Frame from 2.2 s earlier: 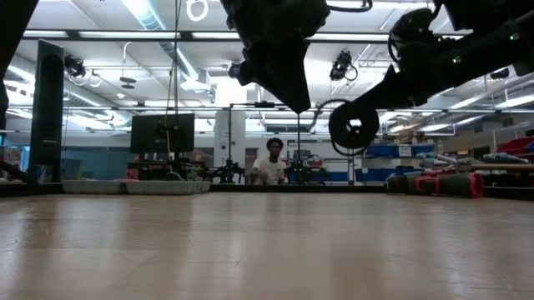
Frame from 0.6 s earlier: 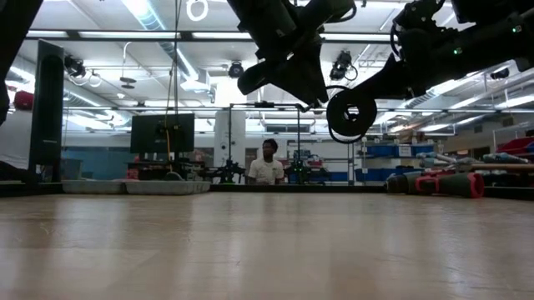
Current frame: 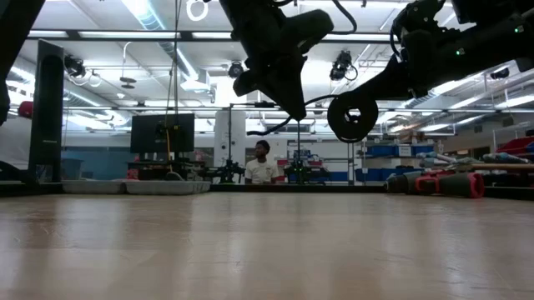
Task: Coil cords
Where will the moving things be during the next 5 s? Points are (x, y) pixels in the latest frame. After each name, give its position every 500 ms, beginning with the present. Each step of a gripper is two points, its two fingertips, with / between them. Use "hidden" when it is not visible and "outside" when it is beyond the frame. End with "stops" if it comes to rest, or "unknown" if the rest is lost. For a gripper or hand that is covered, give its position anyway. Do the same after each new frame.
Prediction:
black spool: (352, 115) (361, 97) (369, 81) (371, 76) (366, 79) (365, 76) (368, 81) (372, 93) (374, 93) (373, 95) (373, 90)
black cord: (326, 116) (332, 107) (342, 100) (351, 101) (351, 104) (355, 103) (357, 107) (355, 115) (359, 117) (358, 118) (356, 114)
robot's left gripper: (302, 118)/(302, 117) (299, 120)/(299, 120) (329, 110)/(329, 110) (343, 104)/(344, 104) (343, 119)/(346, 119) (348, 114)/(351, 114) (345, 118)/(355, 118) (317, 107)/(326, 106) (338, 97)/(345, 92) (346, 91)/(353, 84) (344, 93)/(352, 87)
robot's right gripper: (352, 95)/(352, 95) (357, 82)/(357, 82) (371, 67)/(371, 67) (371, 59)/(371, 60) (366, 66)/(366, 66) (364, 62)/(364, 62) (365, 65)/(365, 65) (367, 78)/(367, 78) (369, 74)/(369, 74) (366, 77)/(366, 77) (365, 68)/(365, 68)

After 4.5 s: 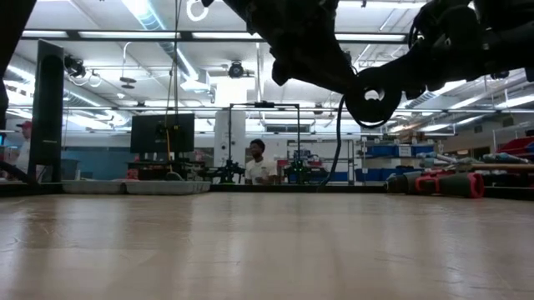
black spool: (373, 95) (373, 90) (372, 85) (372, 81) (372, 83) (368, 90) (370, 75) (377, 45) (384, 15) (385, 10) (382, 20)
black cord: (358, 118) (356, 114) (356, 110) (354, 104) (355, 105) (352, 112) (354, 99) (361, 73) (368, 47) (373, 41) (377, 49)
robot's left gripper: (346, 91)/(353, 84) (344, 93)/(352, 87) (341, 96)/(348, 91) (350, 86)/(358, 81) (364, 94)/(366, 94) (358, 100)/(359, 100) (360, 76)/(360, 76) (375, 30)/(375, 29) (385, 5)/(385, 4) (384, 3)/(385, 2) (375, 27)/(376, 27)
robot's right gripper: (366, 77)/(366, 77) (365, 68)/(365, 68) (365, 67)/(365, 67) (365, 62)/(365, 62) (365, 65)/(365, 65) (369, 48)/(365, 56) (395, 85)/(392, 91) (379, 79)/(374, 87) (364, 79)/(358, 88) (353, 78)/(348, 85) (370, 106)/(370, 106)

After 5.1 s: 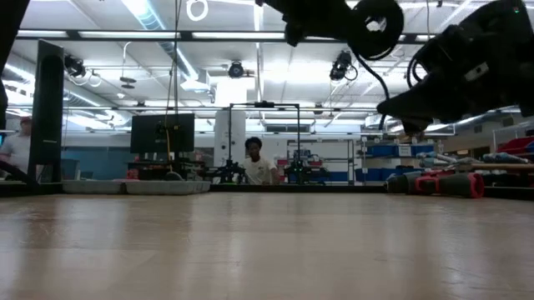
black spool: (375, 27) (352, 55) (342, 67) (342, 66) (348, 58) (355, 48) (368, 39) (381, 29) (393, 22) (395, 29) (387, 54)
black cord: (378, 54) (364, 73) (357, 74) (353, 65) (354, 57) (357, 48) (370, 39) (382, 29) (393, 22) (395, 28) (387, 53)
robot's left gripper: (366, 35)/(367, 35) (342, 63)/(342, 62) (328, 78)/(328, 78) (332, 76)/(332, 76) (335, 83)/(335, 82) (352, 65)/(352, 64) (358, 61)/(358, 61) (369, 51)/(369, 51) (384, 28)/(384, 28) (386, 24)/(387, 23) (383, 44)/(383, 44)
robot's right gripper: (379, 108)/(378, 109) (387, 110)/(387, 110) (401, 89)/(401, 89) (383, 46)/(382, 47) (362, 34)/(362, 34) (355, 23)/(354, 24) (361, 15)/(353, 25) outside/(354, 8) outside outside/(356, 4) (369, 16)/(357, 28)

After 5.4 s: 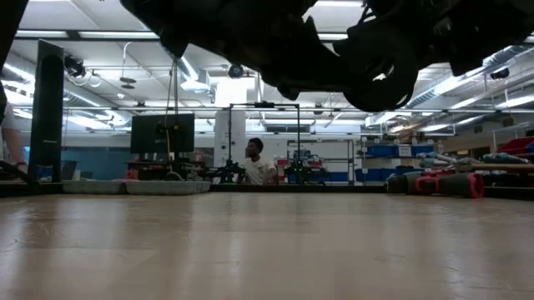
black spool: (380, 75) (375, 77) (380, 69) (394, 42) (405, 21) hidden hidden hidden (388, 4) (368, 46) (362, 59)
black cord: (380, 73) (375, 75) (381, 71) (379, 61) (376, 50) (371, 35) (367, 30) (364, 29) (374, 40) (379, 68) (390, 91)
robot's left gripper: (366, 77)/(366, 76) (360, 85)/(360, 85) (364, 78)/(364, 78) (357, 92)/(357, 91) (394, 11)/(395, 11) outside outside outside outside (352, 64)/(352, 63) (348, 67)/(348, 67)
robot's right gripper: (350, 40)/(338, 50) (342, 25)/(332, 37) (345, 27)/(336, 37) (397, 92)/(388, 101) (405, 82)/(395, 92) (394, 55)/(382, 69) (384, 38)/(373, 52) (370, 37)/(363, 47) (369, 70)/(369, 70) (403, 103)/(402, 104) (436, 142)/(436, 142)

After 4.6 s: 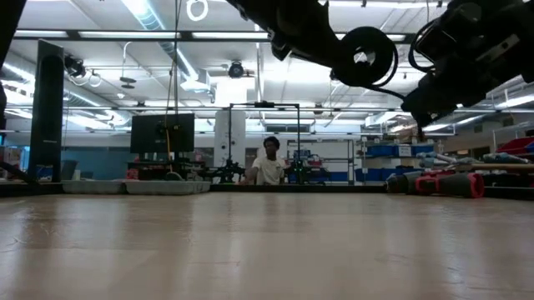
black spool: (363, 57) (361, 59) (355, 66) (342, 55) (336, 39) (353, 11) (362, 1) (367, 0) hidden hidden hidden
black cord: (380, 74) (392, 96) (385, 89) (365, 61) (346, 39) (355, 10) hidden hidden hidden hidden (335, 25)
robot's left gripper: (351, 66)/(351, 65) (348, 67)/(348, 67) (343, 74)/(343, 73) (326, 80)/(326, 79) (310, 46)/(310, 45) (331, 4)/(331, 3) outside outside outside outside outside
robot's right gripper: (406, 106)/(405, 106) (442, 150)/(441, 150) (457, 152)/(457, 152) (440, 55)/(439, 55) (383, 6)/(383, 6) outside outside outside outside (354, 31)/(350, 34) (375, 44)/(370, 48)

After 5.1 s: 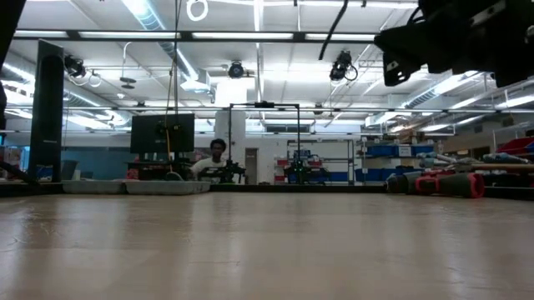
black spool: hidden hidden hidden hidden hidden (350, 43) (327, 61) (294, 75) (279, 71) (280, 65) (283, 60)
black cord: (335, 25) (354, 18) (355, 17) (353, 26) (349, 46) (341, 65) (320, 79) (285, 91) (272, 86) (273, 80) (275, 76)
robot's left gripper: outside outside outside outside (380, 9)/(381, 8) (346, 63)/(346, 62) (325, 71)/(325, 71) (293, 85)/(293, 85) (279, 81)/(279, 81) (281, 74)/(281, 73) (283, 70)/(284, 70)
robot's right gripper: (379, 39)/(374, 43) (370, 24)/(365, 26) (356, 46)/(347, 50) (354, 61)/(344, 63) (367, 108)/(357, 109) (358, 132)/(352, 135) (324, 138)/(323, 142) (284, 133)/(284, 137) (271, 126)/(272, 130) (267, 124)/(269, 127) (259, 121)/(261, 123)

